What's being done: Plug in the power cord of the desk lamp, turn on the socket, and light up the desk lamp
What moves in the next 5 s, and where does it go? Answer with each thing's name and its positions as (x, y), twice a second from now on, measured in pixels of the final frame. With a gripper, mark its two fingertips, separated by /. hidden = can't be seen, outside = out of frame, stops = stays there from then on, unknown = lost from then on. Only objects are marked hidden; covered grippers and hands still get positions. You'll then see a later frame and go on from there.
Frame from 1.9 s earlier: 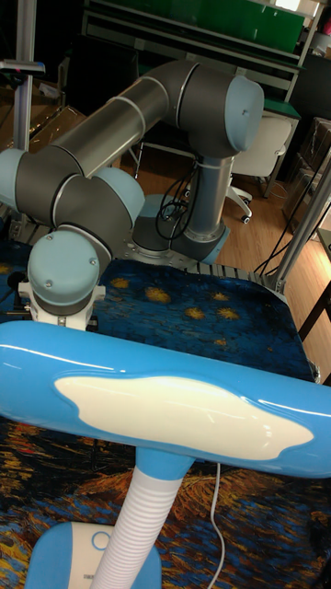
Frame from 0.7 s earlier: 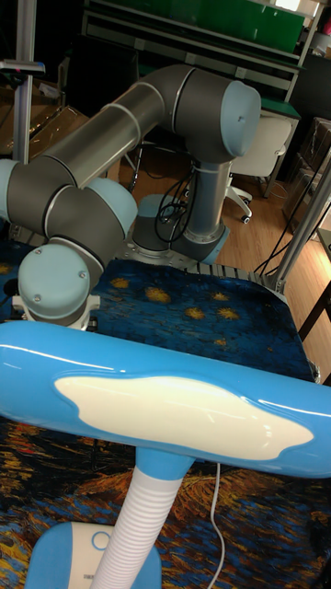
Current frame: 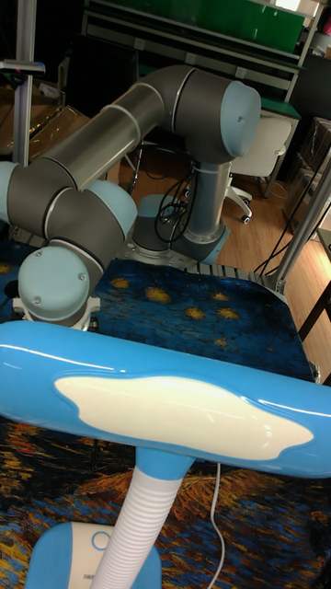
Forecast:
black two-finger gripper: (58, 345)/(77, 346) (57, 347)/(81, 349) (55, 350)/(85, 351) (54, 352)/(89, 354) (59, 353)/(85, 356) (60, 353)/(75, 355) (58, 352)/(65, 353) (55, 351)/(61, 352) (53, 351)/(59, 352) (51, 351)/(57, 352) (52, 349)/(58, 349)

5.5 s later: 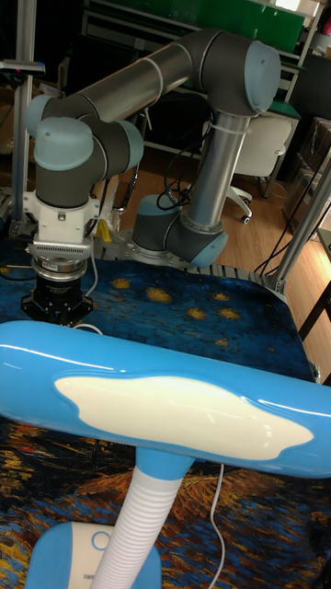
black two-finger gripper: (53, 346)/(59, 347) (53, 349)/(59, 349) (53, 351)/(59, 351) (54, 353)/(60, 353) (54, 353)/(60, 354) (54, 354)/(60, 354) (53, 354)/(59, 355) (52, 354)/(58, 355) (51, 355)/(58, 355) (52, 353)/(58, 354) (53, 349)/(59, 350)

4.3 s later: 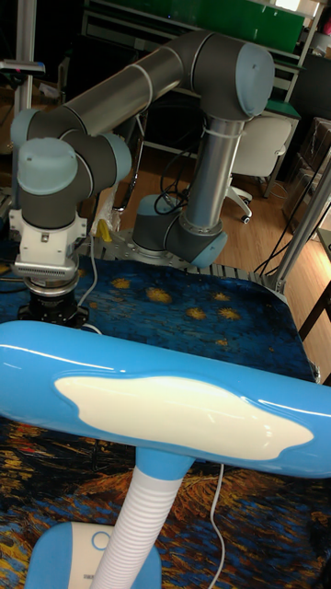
black two-finger gripper: (51, 355)/(57, 356) (52, 351)/(59, 351) (54, 347)/(60, 347) (55, 342)/(62, 343) (60, 341)/(67, 342) (73, 351)/(79, 351) (84, 361)/(91, 362) (94, 372)/(100, 373) (102, 385)/(108, 386) (106, 403)/(112, 404) (110, 421)/(116, 423)

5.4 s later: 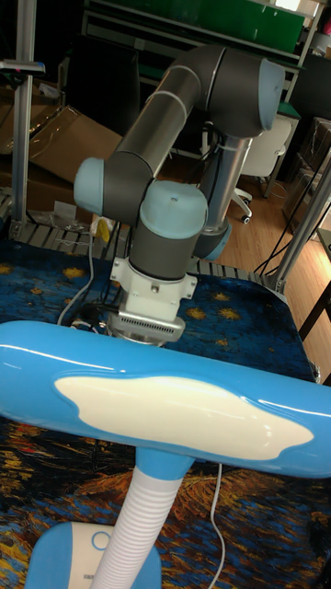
black two-finger gripper: (113, 436)/(119, 437) (108, 466)/(115, 468) (108, 492)/(115, 494) (109, 518)/(116, 520) (104, 527)/(112, 529) (100, 537)/(107, 539) (98, 541)/(105, 542) (99, 540)/(106, 541) (98, 540)/(105, 542) (97, 541)/(104, 542) (97, 537)/(104, 539)

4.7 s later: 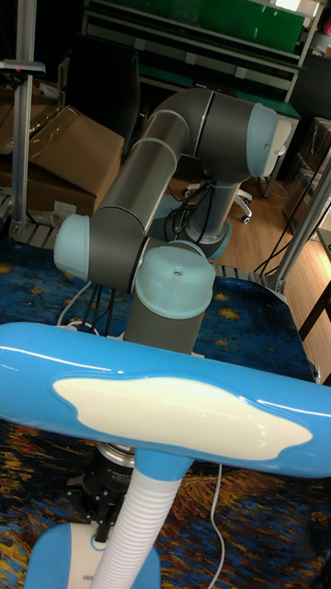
black two-finger gripper: (97, 541)/(104, 542) (96, 535)/(104, 536) (96, 532)/(103, 534) (95, 543)/(103, 545) (95, 552)/(102, 554) (96, 553)/(103, 555) (95, 553)/(103, 554) (95, 552)/(102, 554) (96, 555)/(103, 556) stops

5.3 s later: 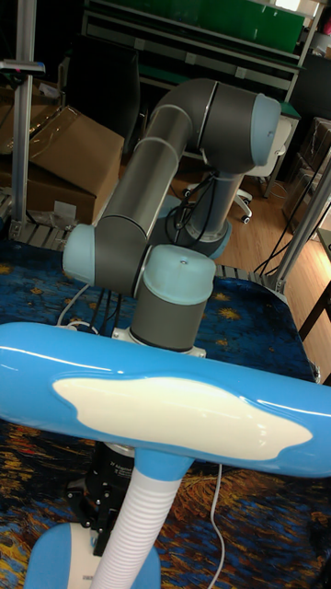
black two-finger gripper: (95, 555)/(102, 556) (100, 538)/(107, 540) (105, 521)/(112, 523) (111, 479)/(118, 481) (117, 437)/(124, 439) (113, 416)/(120, 417) (107, 399)/(114, 400) (104, 381)/(111, 382) (107, 359)/(114, 360) (108, 360)/(115, 362) (109, 369)/(116, 371)

